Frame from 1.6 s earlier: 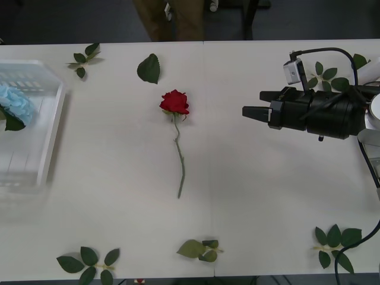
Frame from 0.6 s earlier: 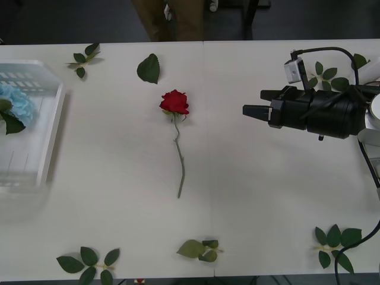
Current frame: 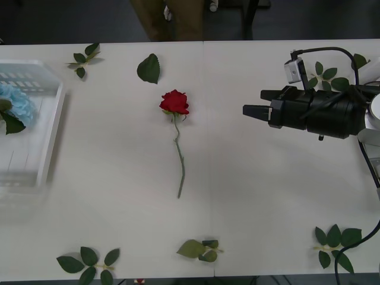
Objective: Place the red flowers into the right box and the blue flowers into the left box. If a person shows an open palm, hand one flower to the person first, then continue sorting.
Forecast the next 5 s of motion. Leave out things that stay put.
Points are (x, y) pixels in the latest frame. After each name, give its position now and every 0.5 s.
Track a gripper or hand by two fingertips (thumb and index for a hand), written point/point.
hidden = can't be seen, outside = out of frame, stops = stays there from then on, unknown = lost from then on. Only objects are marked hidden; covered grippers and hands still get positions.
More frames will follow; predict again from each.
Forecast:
red rose with green stem: (177, 135) (177, 135) (177, 135) (177, 135) (177, 135) (177, 135) (175, 136) (172, 124) (168, 96) (164, 67) (175, 40)
human hand: outside outside outside (259, 10)/(243, 33) (255, 65)/(235, 89) (250, 78)/(232, 101) (252, 78)/(237, 98) (254, 81)/(239, 101) (255, 82)/(240, 100) stops
robot's left gripper: outside (82, 109)/(53, 97) (149, 136)/(117, 124) (184, 139)/(152, 130) (185, 142)/(156, 136) (184, 143)/(158, 138) (174, 140)/(173, 139) (167, 143)/(167, 143) (140, 120)/(140, 120) (140, 106)/(140, 106) (169, 51)/(169, 51)

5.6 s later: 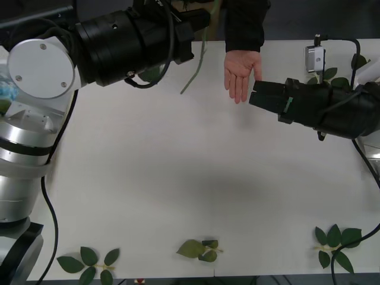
red rose with green stem: (214, 9) (260, 13) (261, 13) (259, 17) (256, 18) (254, 15) (251, 13) (242, 12) (227, 12) (227, 13) hidden
robot's left gripper: (207, 14)/(206, 13) (252, 21)/(251, 21) (253, 23)/(253, 23) (253, 23)/(253, 23) (262, 31)/(243, 16) (212, 51)/(186, 27) (80, 104)/(71, 79) (77, 128)/(77, 114) (110, 125)/(107, 112) (121, 127)/(117, 114) (122, 128)/(118, 114)
robot's right gripper: (250, 95)/(253, 84) (224, 95)/(229, 86) (217, 82)/(220, 77) (218, 67)/(218, 67) (220, 64)/(220, 64) (234, 63)/(235, 63) (246, 14)/(246, 15) outside outside outside outside

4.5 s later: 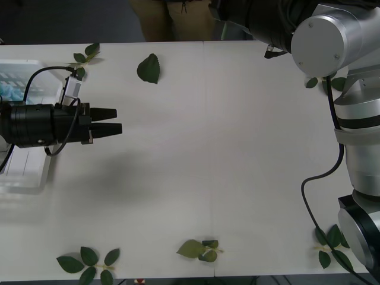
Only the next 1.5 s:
robot's right gripper: outside outside (223, 2)/(249, 21) (246, 71)/(261, 63)

